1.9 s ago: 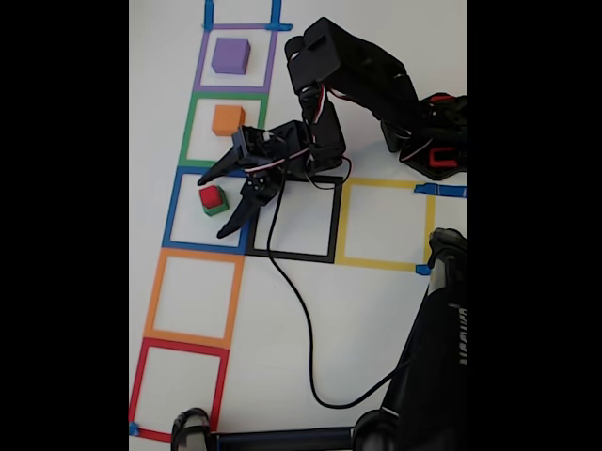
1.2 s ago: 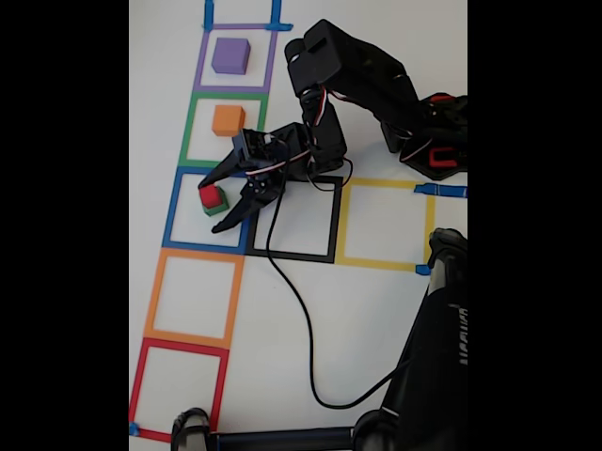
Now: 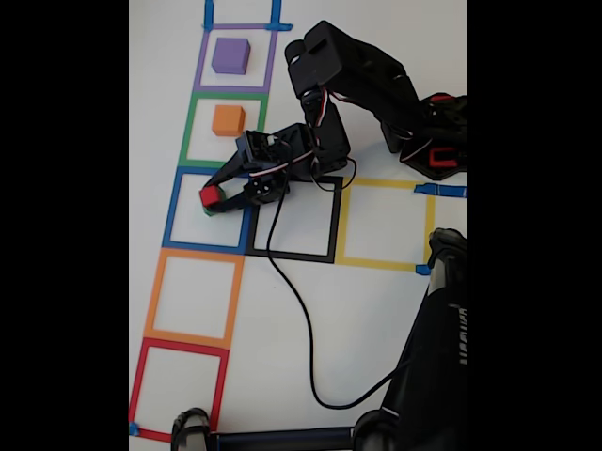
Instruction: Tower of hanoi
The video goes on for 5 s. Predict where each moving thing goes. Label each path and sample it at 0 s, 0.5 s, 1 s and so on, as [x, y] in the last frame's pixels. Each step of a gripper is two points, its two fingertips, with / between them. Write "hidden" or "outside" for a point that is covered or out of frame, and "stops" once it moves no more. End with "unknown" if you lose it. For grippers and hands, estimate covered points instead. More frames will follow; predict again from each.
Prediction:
small red cube: [210, 196] [200, 187] [190, 178] [182, 147] [194, 82] [217, 18] [233, 12] [230, 29] [225, 34] stops
black robot gripper: [204, 186]/[207, 209] [194, 177]/[198, 200] [185, 168]/[188, 191] [178, 137]/[182, 162] [192, 73]/[193, 100] [218, 11]/[214, 37] [238, 5]/[228, 26] [235, 19]/[223, 40] [229, 24]/[217, 44] stops

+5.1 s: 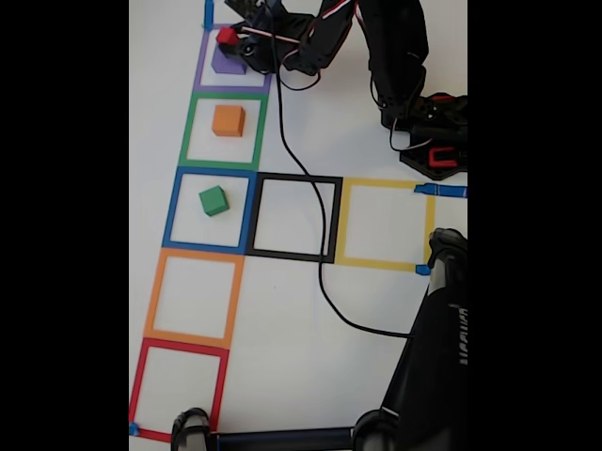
black robot gripper: [231, 26]/[219, 48] [231, 29]/[214, 57] [222, 14]/[208, 37] [228, 10]/[221, 35] [234, 36]/[232, 58] [239, 69]/[241, 87] [235, 102]/[243, 129] [218, 135]/[233, 191] [216, 148]/[232, 204] [211, 157]/[226, 211] [209, 173]/[226, 226]

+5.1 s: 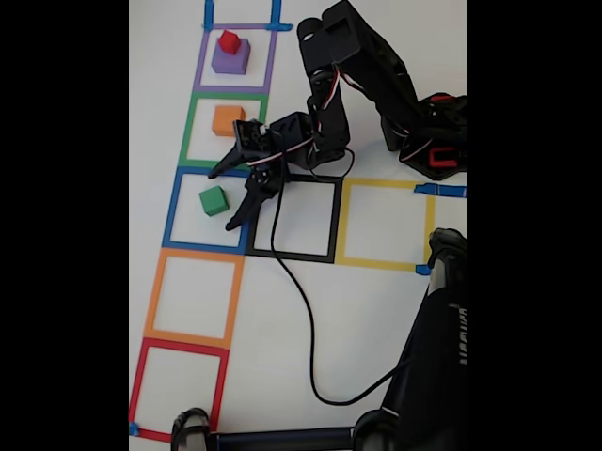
green cube: [214, 200] [214, 200] [214, 200] [214, 200] [211, 200] [203, 188] [198, 137] [221, 57] [238, 41] [227, 76] [223, 94]
black robot gripper: [209, 177]/[227, 229] [209, 180]/[225, 228] [210, 183]/[223, 227] [210, 186]/[219, 223] [210, 186]/[215, 215] [202, 174]/[207, 204] [198, 123]/[202, 155] [224, 45]/[224, 79] [244, 29]/[239, 60] [235, 61]/[225, 92] [229, 78]/[220, 109]

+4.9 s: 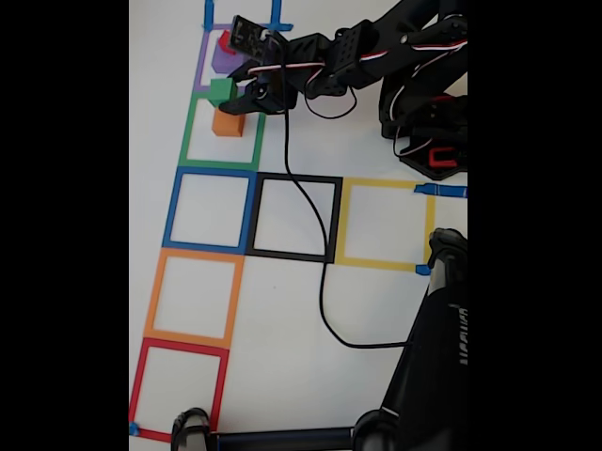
green cube: [223, 93] [224, 98] [226, 106] stops
black robot gripper: [229, 77]/[220, 108] [229, 83]/[221, 113] [230, 91]/[223, 120] [229, 93]/[222, 122] [226, 95]/[220, 130] [223, 72]/[219, 111] [221, 34]/[219, 69] outside outside outside [235, 0]/[212, 23]

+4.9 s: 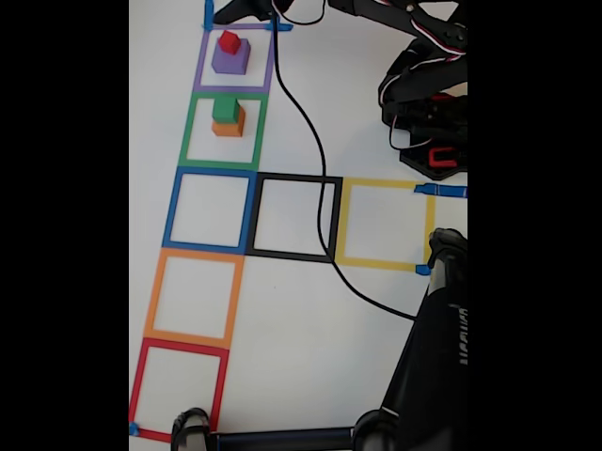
small red cube: [229, 42] [229, 42] [228, 42] [228, 41] [229, 42] [229, 42] [228, 42] [226, 43] [217, 35] [218, 33] [230, 16]
black robot gripper: [235, 0]/[213, 20] [235, 2]/[210, 39] [234, 17]/[211, 57] [232, 24]/[212, 59] [237, 32]/[218, 64] [236, 32]/[218, 63] [235, 32]/[220, 57] [233, 34]/[221, 53] [222, 26]/[211, 45] [223, 24]/[215, 44] [234, 8]/[229, 31]

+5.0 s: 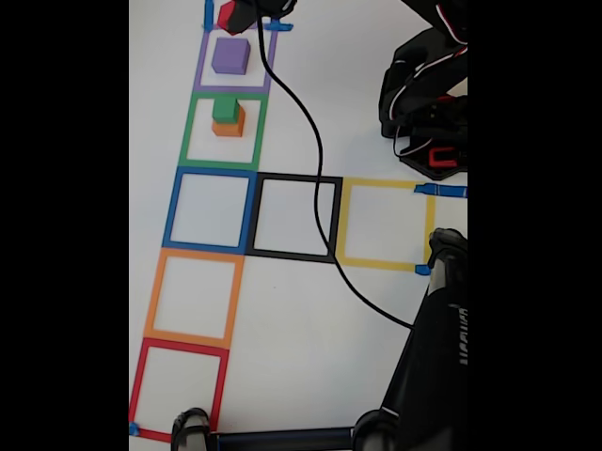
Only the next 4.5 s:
small red cube: [230, 16] [229, 34] [216, 74] [213, 87] [218, 90] [219, 95] [221, 96] [226, 100] stops
black robot gripper: [234, 8]/[229, 31] [231, 24]/[228, 47] [220, 62]/[214, 85] [217, 75]/[211, 97] [221, 78]/[216, 101] [222, 84]/[216, 105] [224, 84]/[218, 106] [221, 85]/[214, 122] [212, 47]/[207, 69] outside

